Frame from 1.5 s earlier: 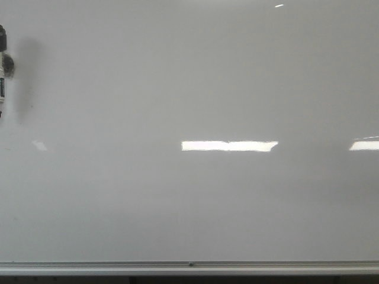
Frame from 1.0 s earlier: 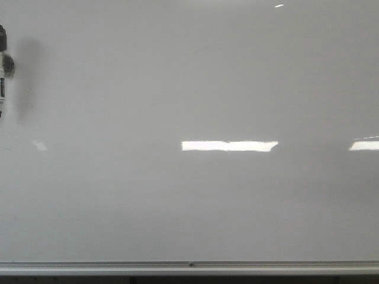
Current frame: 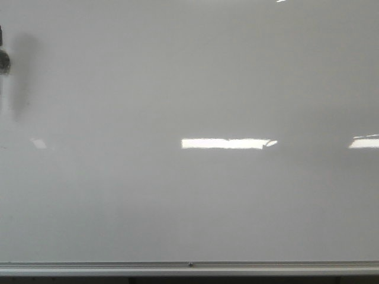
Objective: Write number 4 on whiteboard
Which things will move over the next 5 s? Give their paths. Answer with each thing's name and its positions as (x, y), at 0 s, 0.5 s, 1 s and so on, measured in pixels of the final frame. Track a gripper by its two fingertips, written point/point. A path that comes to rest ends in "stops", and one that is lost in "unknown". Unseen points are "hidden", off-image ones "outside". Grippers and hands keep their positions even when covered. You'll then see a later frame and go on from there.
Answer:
robot's left gripper: outside outside outside outside outside outside outside outside/(13, 85) outside/(17, 91) outside outside

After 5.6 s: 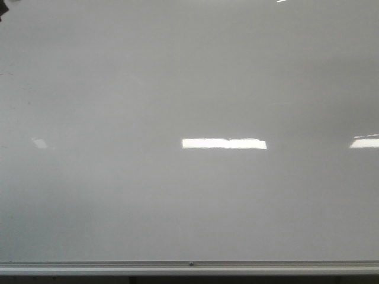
black and white marker with taped magnet: hidden (97, 47) (162, 80) (163, 79) (168, 73) (193, 63) (246, 43) (333, 17) (355, 19) (331, 11) (297, 17)
robot's left gripper: outside (53, 87)/(50, 92) (114, 123)/(113, 132) (113, 123)/(111, 131) (119, 116)/(118, 124) (118, 116)/(116, 124) (87, 56)/(87, 79) outside outside outside outside
robot's right gripper: outside outside (335, 19)/(303, 13) (223, 37)/(222, 25) (220, 49)/(220, 35) (211, 56)/(211, 50) (246, 48)/(246, 45) outside outside (360, 4)/(375, 4) (314, 13)/(328, 13)

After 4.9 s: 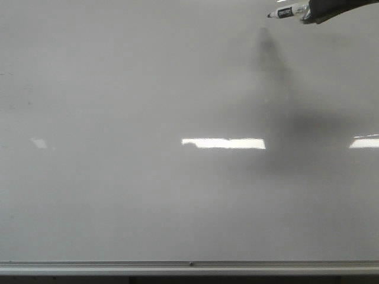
black and white marker with taped magnet: (300, 9) (282, 55) (314, 61) (320, 11) (296, 52) (314, 37) (317, 28) (320, 18) (320, 18) (320, 18) hidden
robot's left gripper: outside outside outside outside outside outside outside outside (305, 26)/(326, 41) (310, 32)/(316, 36) outside
robot's right gripper: (319, 5)/(333, 4) (296, 62)/(310, 61) (333, 76)/(347, 74) (337, 23)/(352, 22) (311, 63)/(324, 61) (333, 63)/(347, 61) outside outside outside outside outside

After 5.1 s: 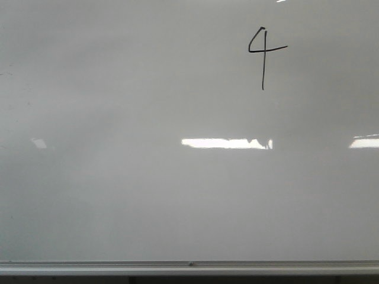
black and white marker with taped magnet: hidden hidden (6, 31) (15, 74) stops
robot's left gripper: outside outside outside (3, 78)/(27, 77) outside outside stops

